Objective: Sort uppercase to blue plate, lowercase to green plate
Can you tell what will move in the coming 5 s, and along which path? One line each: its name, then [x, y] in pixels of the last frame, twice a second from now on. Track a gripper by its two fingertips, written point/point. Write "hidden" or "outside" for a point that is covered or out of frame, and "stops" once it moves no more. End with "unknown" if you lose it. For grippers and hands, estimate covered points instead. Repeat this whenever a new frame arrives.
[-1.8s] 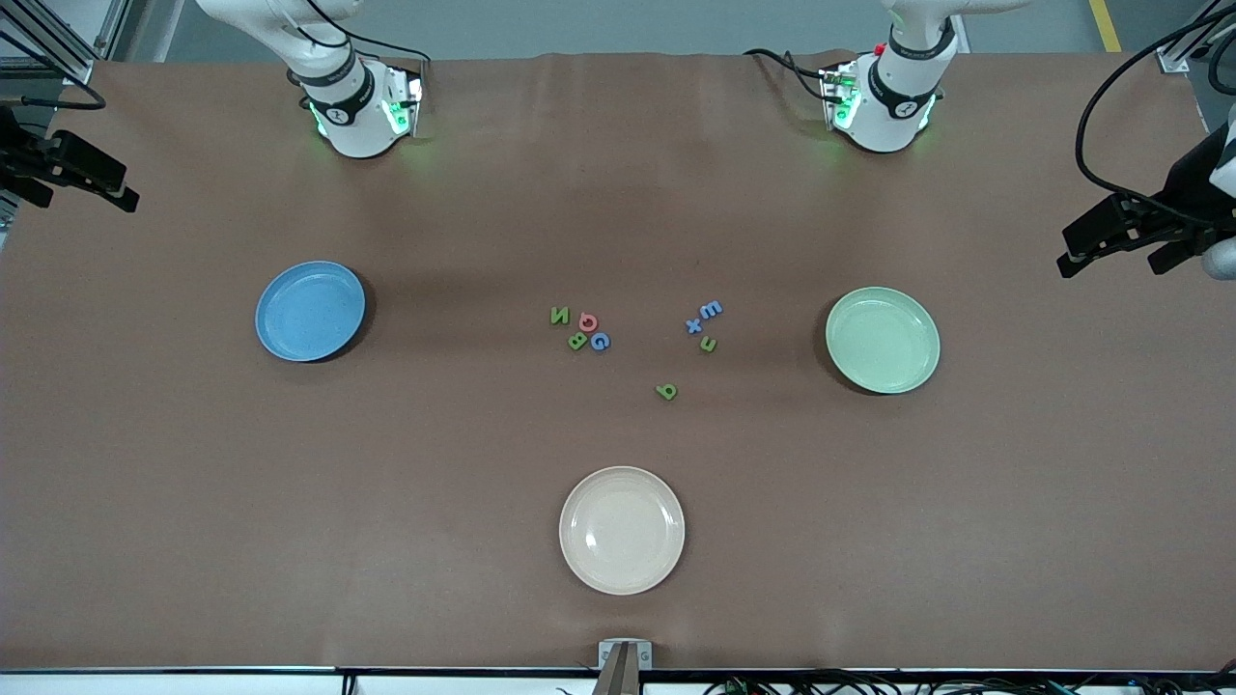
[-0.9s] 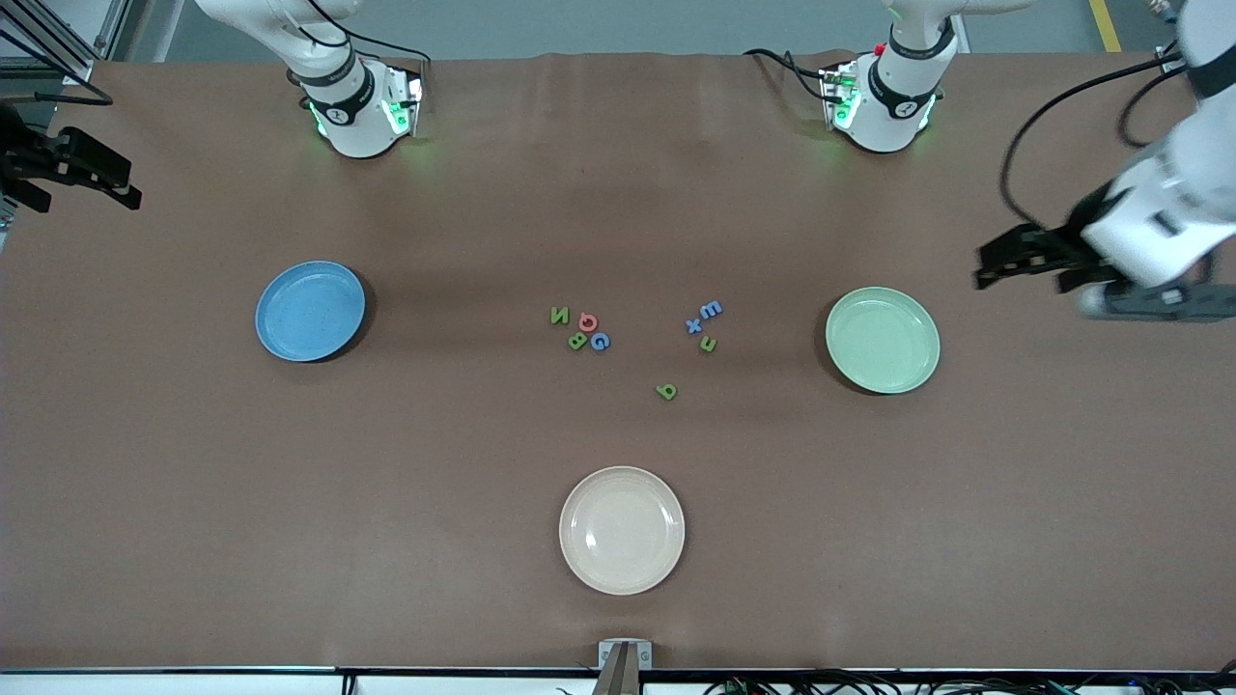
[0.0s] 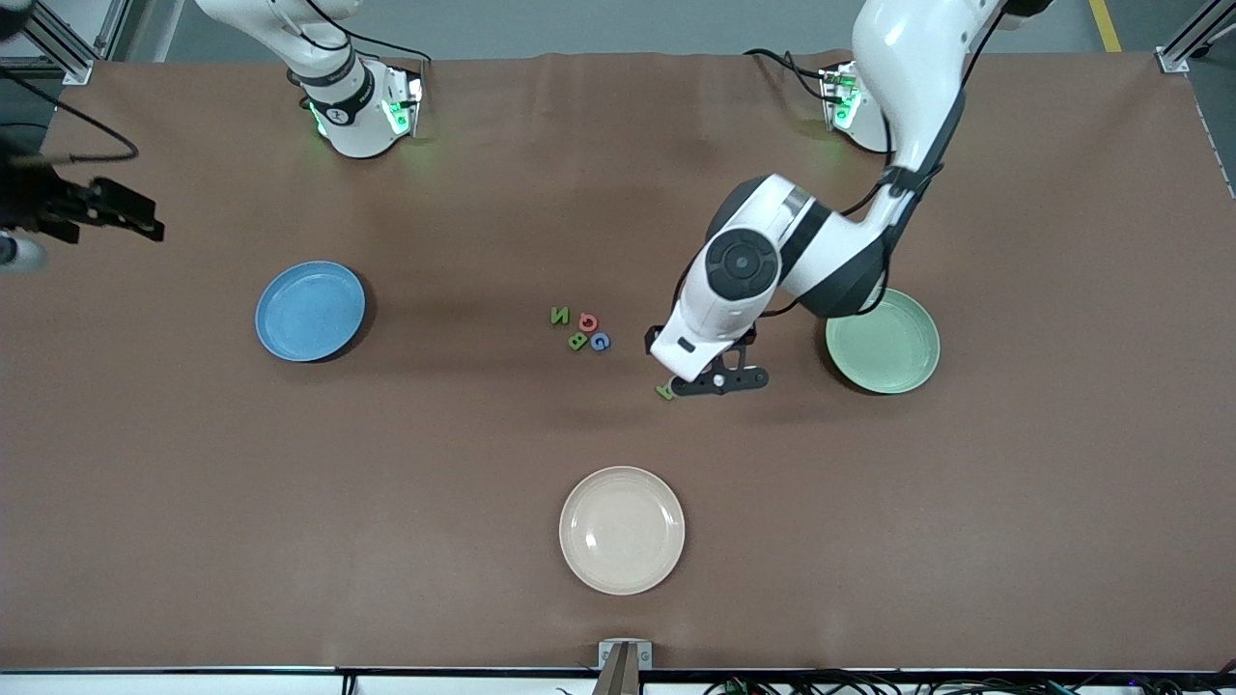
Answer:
robot's left gripper: [663, 354]/[719, 348] [647, 383]/[698, 376] [639, 390]/[689, 384] [641, 402]/[687, 395] [645, 402]/[674, 398] [650, 403]/[670, 399] [661, 399]/[669, 398] [664, 398]/[673, 396] [657, 397]/[674, 393] [640, 388]/[674, 381] [638, 379]/[671, 373]
robot's right gripper: [84, 239]/[163, 237] [147, 292]/[215, 292] [258, 290]/[322, 300] [368, 301]/[427, 307] [424, 293]/[480, 300] [424, 293]/[480, 300] [427, 292]/[482, 299] [429, 292]/[483, 299] [430, 294]/[485, 300] stops

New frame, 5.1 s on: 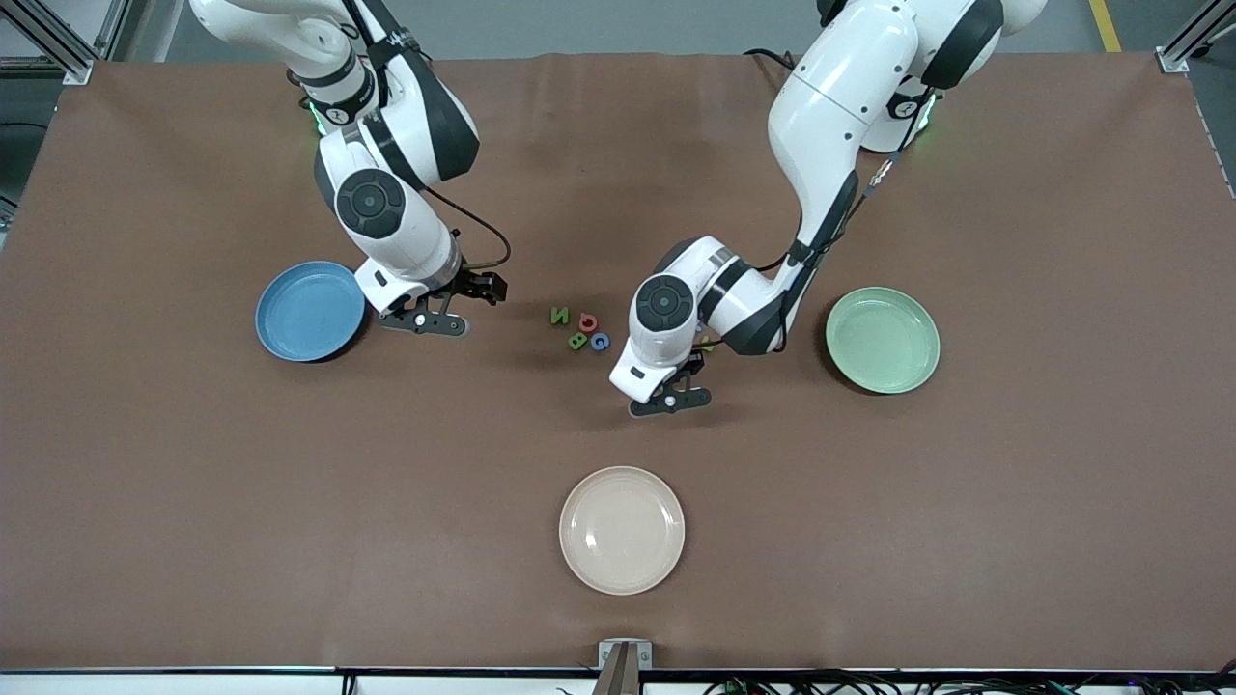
robot's left gripper: [640, 383]/[673, 377] [640, 385]/[673, 380] [644, 384]/[666, 381] [646, 385]/[665, 381] [665, 376]/[685, 371] [746, 348]/[768, 345] [821, 323]/[843, 323] [858, 323]/[879, 325] [851, 321]/[871, 324] [841, 318]/[881, 325] [761, 314]/[812, 321]
robot's right gripper: [438, 293]/[492, 299] [438, 293]/[492, 300] [438, 293]/[492, 300] [438, 293]/[492, 300] [439, 294]/[492, 300] [449, 296]/[502, 303] [480, 303]/[530, 308] [510, 308]/[556, 310] [527, 311]/[567, 313] [538, 311]/[574, 313] [543, 311]/[572, 313]

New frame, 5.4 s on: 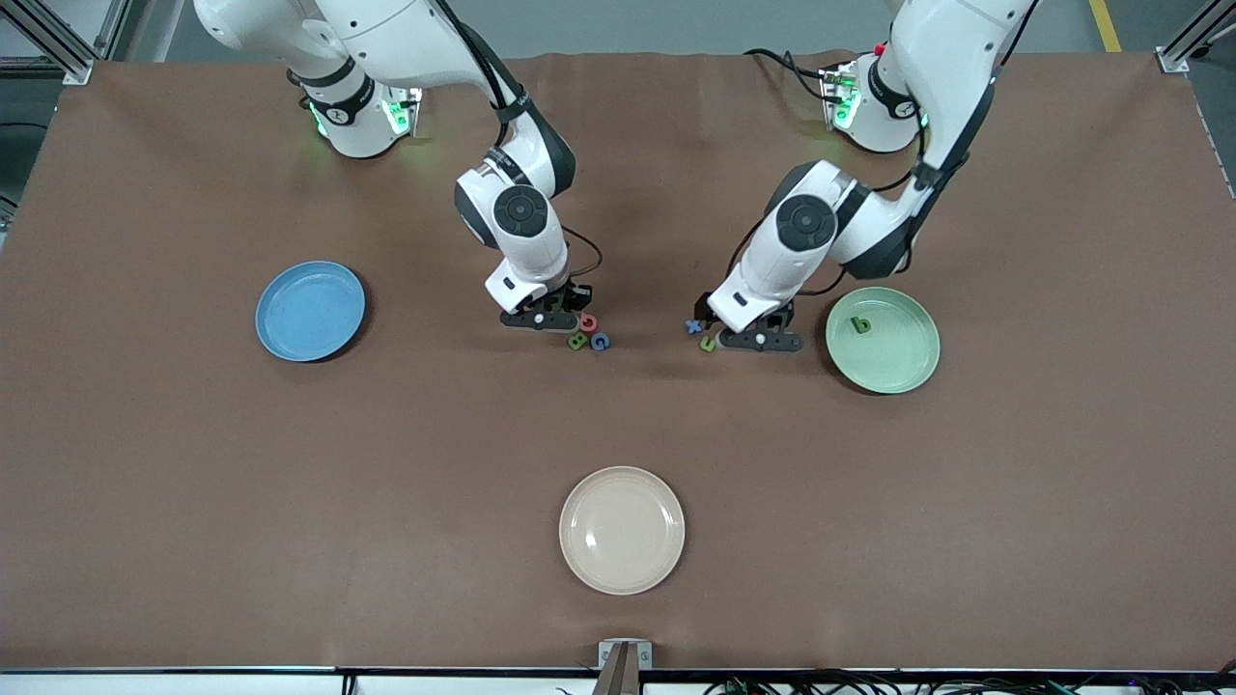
robot's left gripper: [708, 326]/[757, 330] [684, 345]/[731, 345] [686, 345]/[728, 345] [693, 345]/[726, 344] [702, 346]/[720, 345] [704, 347]/[719, 346] [749, 343]/[766, 342] [833, 333]/[850, 334] [875, 333]/[892, 335] stops
robot's right gripper: [550, 312]/[567, 313] [534, 309]/[551, 310] [417, 290]/[435, 288] [297, 291]/[316, 285] [269, 301]/[308, 289] [323, 298]/[378, 295] [432, 270]/[485, 289] [445, 283]/[494, 311] [515, 283]/[552, 319] [540, 300]/[586, 320] [554, 311]/[601, 319]

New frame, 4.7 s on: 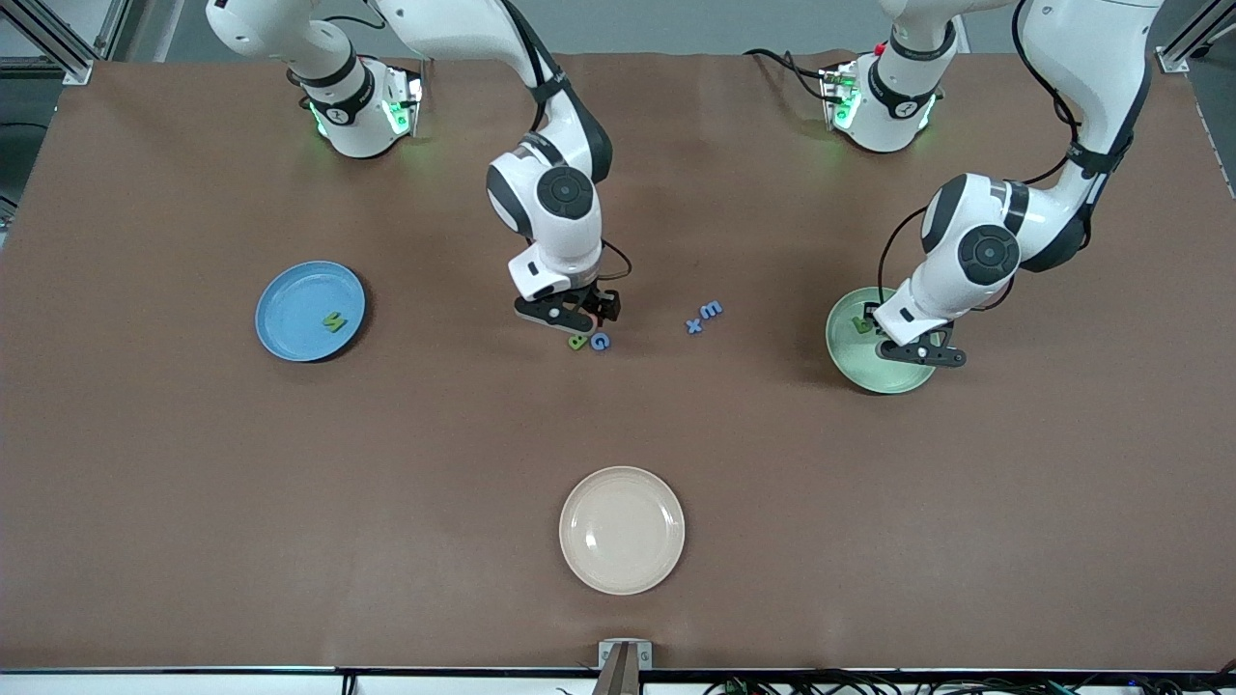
robot's left gripper: [879, 331]/[896, 333] [873, 329]/[910, 335] [804, 326]/[855, 337] [710, 319]/[761, 326] [675, 319]/[722, 332] [671, 320]/[714, 334] [669, 316]/[702, 327] [673, 318]/[701, 327] [679, 323]/[699, 328] [684, 329]/[699, 332] [729, 348]/[746, 350]
robot's right gripper: [551, 307]/[598, 322] [555, 309]/[602, 317] [568, 307]/[611, 314] [573, 311]/[612, 316] [578, 314]/[607, 318] [576, 318]/[605, 321] [573, 321]/[601, 324] [577, 324]/[595, 326] [554, 319]/[571, 321] [454, 308]/[474, 306] [362, 285]/[382, 282]

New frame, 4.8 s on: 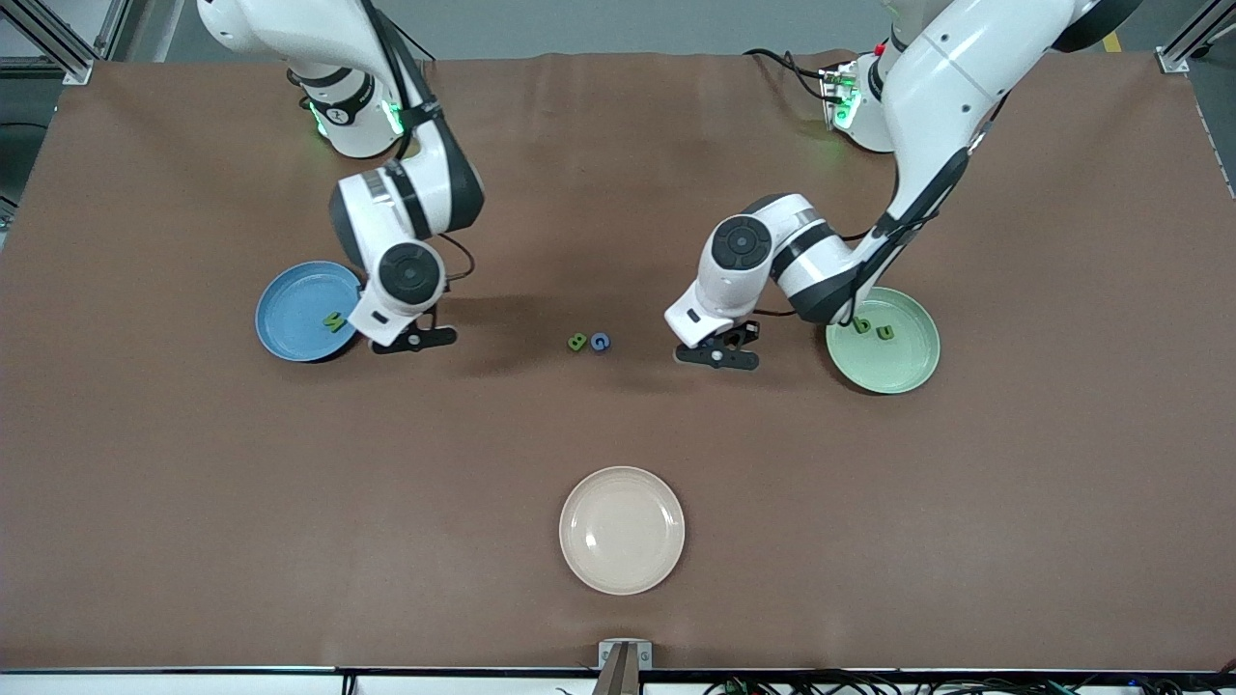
robot's left gripper: [700, 344]/[717, 346] [773, 344]/[790, 345] [851, 354]/[868, 356] [851, 355]/[867, 357] [855, 357]/[871, 360] [839, 353]/[882, 362] [776, 332]/[829, 332] [702, 323]/[751, 310] [689, 321]/[732, 300] [683, 324]/[723, 301] [688, 323]/[721, 304]
robot's right gripper: [394, 294]/[414, 291] [315, 285]/[335, 281] [268, 296]/[311, 291] [316, 288]/[373, 290] [406, 262]/[457, 288] [400, 290]/[445, 323] [453, 323]/[491, 358] [497, 350]/[534, 383] [533, 350]/[570, 380] [551, 342]/[580, 363] [551, 336]/[579, 357]

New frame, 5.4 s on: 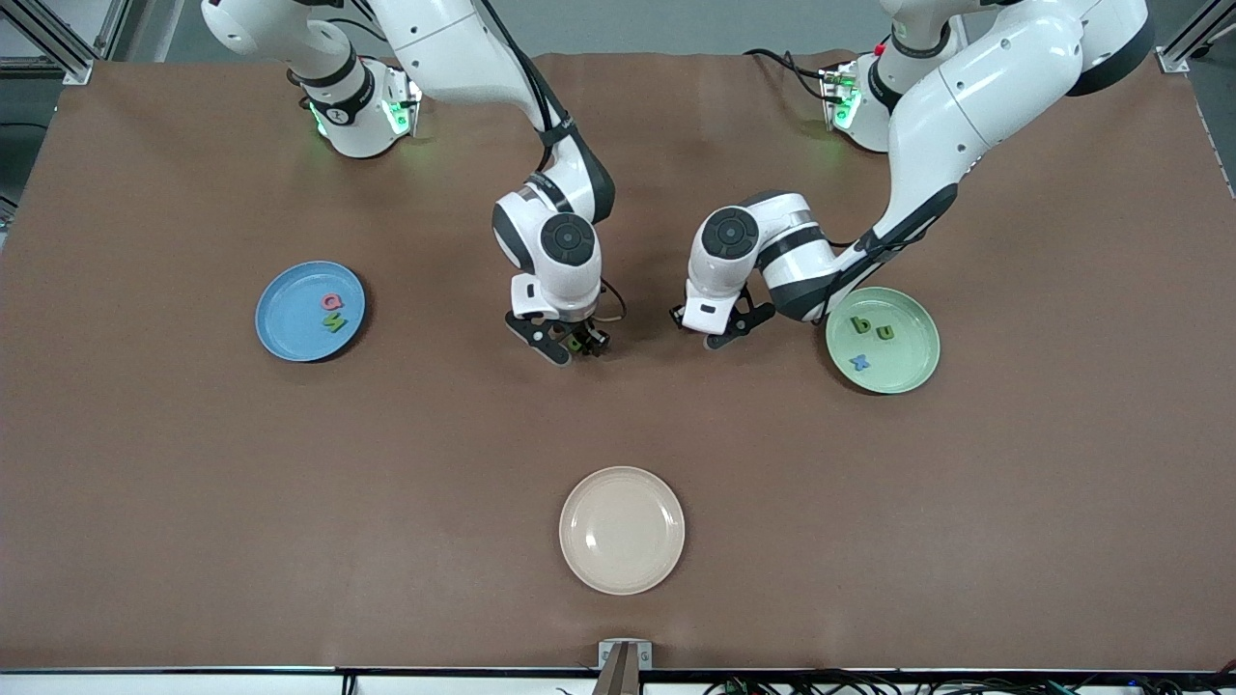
green letter B: [577, 342] [576, 338] hidden hidden hidden hidden hidden [317, 286] hidden [317, 286] [317, 286]
robot's left gripper: [690, 321]/[714, 307] [693, 319]/[711, 309] [718, 326]/[737, 316] [794, 322]/[816, 316] [863, 329]/[885, 329] [895, 339]/[918, 341] [900, 347]/[922, 350] [892, 345]/[934, 351] [889, 344]/[941, 351] [897, 346]/[948, 352] [892, 338]/[938, 348]
robot's right gripper: [559, 329]/[586, 350] [566, 328]/[585, 342] [558, 330]/[569, 338] [492, 318]/[505, 326] [376, 284]/[391, 289] [290, 266]/[306, 268] [272, 259]/[289, 262] [268, 270]/[321, 279] [348, 271]/[394, 298] [424, 269]/[453, 313] [452, 275]/[471, 324]

